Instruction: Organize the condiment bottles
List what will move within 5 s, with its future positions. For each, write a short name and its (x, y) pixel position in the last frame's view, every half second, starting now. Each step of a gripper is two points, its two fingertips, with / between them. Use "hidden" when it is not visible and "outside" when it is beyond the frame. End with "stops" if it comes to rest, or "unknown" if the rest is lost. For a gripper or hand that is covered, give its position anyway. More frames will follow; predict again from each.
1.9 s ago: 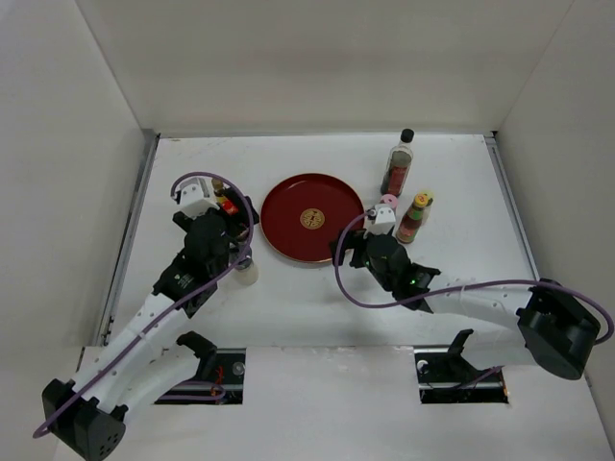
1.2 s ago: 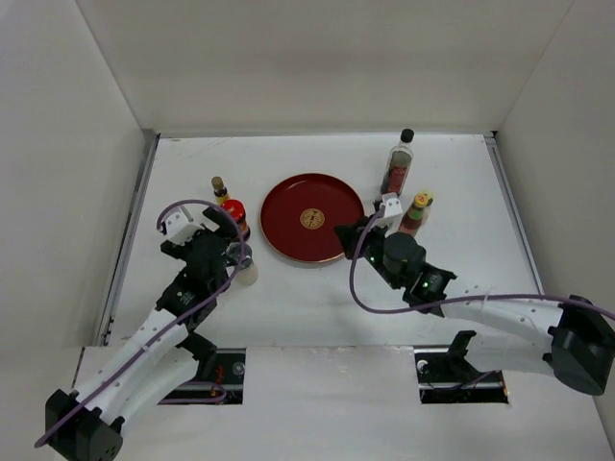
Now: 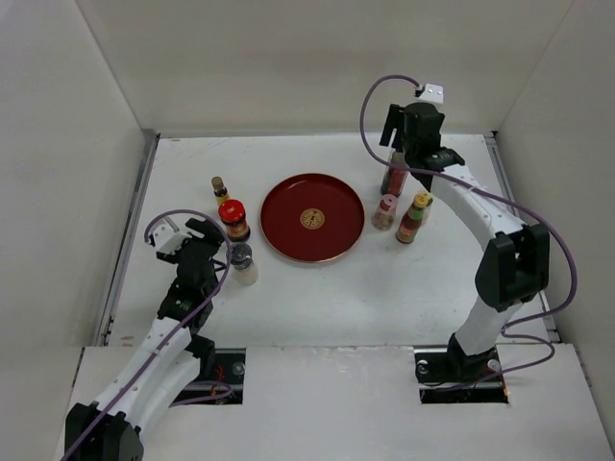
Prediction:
tall dark bottle with black cap: (398, 165) (398, 165) (399, 148) (358, 148) (332, 157) (322, 166) stops
robot's right gripper: (390, 131)/(418, 135) (399, 132)/(411, 134) (404, 113)/(416, 114) (358, 109)/(371, 109) (319, 127)/(331, 125) (315, 132)/(327, 130) (312, 135)/(328, 133) (342, 122)/(376, 121) (411, 202)/(442, 209) (407, 201)/(431, 207) (415, 206)/(429, 209)

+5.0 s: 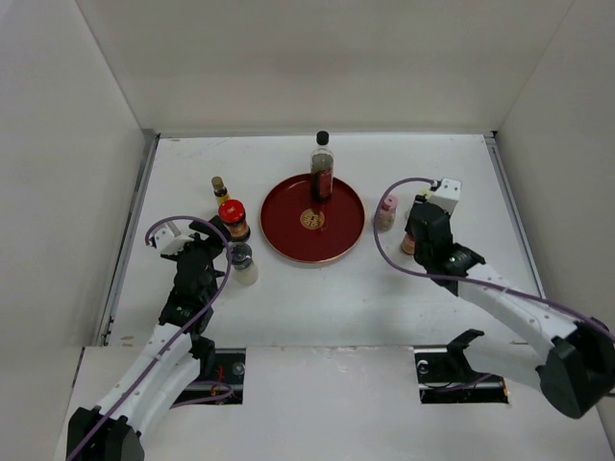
red sauce bottle with yellow cap: (416, 230) (379, 218) (352, 191) (348, 189) stops
robot's left gripper: (196, 232)/(214, 217) (196, 232)/(215, 217) (197, 232)/(216, 217) (197, 232)/(216, 217) (197, 231)/(219, 214) (209, 214)/(239, 203) (216, 216)/(247, 209) (219, 216)/(243, 211) (226, 193)/(251, 187) (270, 179)/(293, 177) (277, 180)/(303, 178)
robot's right gripper: (417, 210)/(431, 213) (378, 197)/(392, 198) (349, 172)/(362, 171) (345, 170)/(358, 169) (336, 169)/(364, 167) (349, 201)/(381, 199) (342, 217)/(372, 214) stops

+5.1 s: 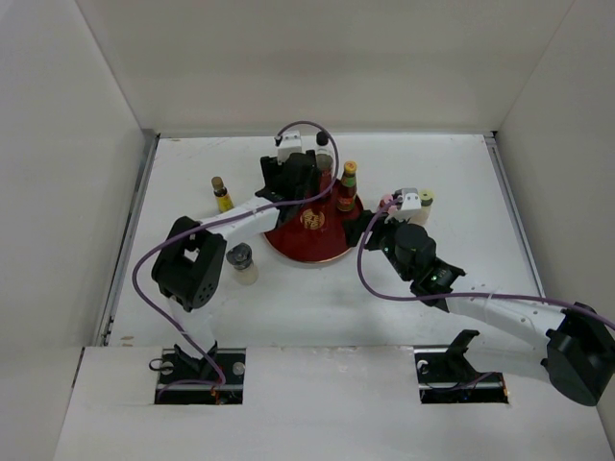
small yellow-label bottle: (222, 195) hidden hidden hidden hidden (247, 185) (275, 199) (279, 203) stops
robot's left gripper: (277, 176)/(306, 172) (228, 175)/(260, 163) (203, 186)/(224, 175) (207, 182)/(222, 175) (212, 181)/(220, 177) (235, 167)/(245, 163) (265, 181)/(274, 179) (269, 186)/(278, 185) (258, 188)/(284, 183) (218, 220)/(252, 212) (226, 254)/(259, 249)

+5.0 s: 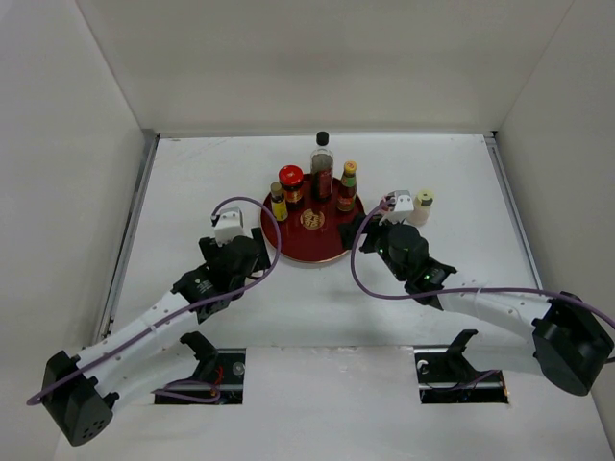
salt grinder with dark top: (243, 264) hidden hidden hidden hidden (286, 225) stops
shaker with pink cap: (385, 212) (385, 212) (385, 212) (385, 212) (385, 212) (385, 212) (385, 212) (361, 219) (330, 218) (314, 211) (314, 211)
robot's left gripper: (226, 254)/(259, 249) (229, 257)/(252, 253) (259, 219)/(283, 218) (272, 214)/(294, 213) (268, 216)/(299, 214) (230, 219)/(262, 210) (222, 231)/(250, 219) stops
robot's right gripper: (338, 224)/(367, 221) (338, 224)/(367, 221) (338, 224)/(367, 221) (351, 223)/(356, 222) (349, 218)/(373, 217) (372, 202)/(404, 208) (375, 199)/(401, 202) (377, 209)/(395, 210) (313, 206)/(330, 203) (305, 201)/(330, 197) (361, 182)/(392, 185)

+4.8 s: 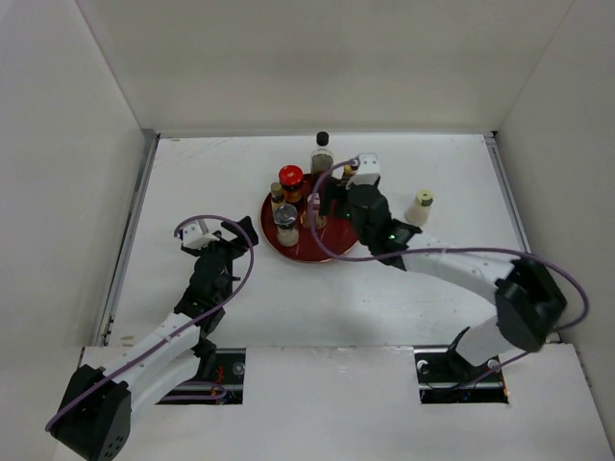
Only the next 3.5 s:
white shaker with pale yellow cap: (421, 207) (421, 207) (421, 207) (371, 218) (349, 227) stops
robot's left gripper: (217, 230)/(246, 216) (218, 230)/(248, 217) (220, 231)/(249, 218) (221, 234)/(250, 221) (218, 236)/(247, 222) (215, 241)/(244, 224) (211, 242)/(240, 223) (203, 243)/(231, 223)
robot's right gripper: (322, 191)/(351, 188) (419, 188)/(450, 200) (418, 191)/(433, 197) (372, 201)/(390, 203) (338, 217)/(355, 216) (337, 206)/(369, 205) (383, 223)/(413, 231) (381, 227)/(410, 236)

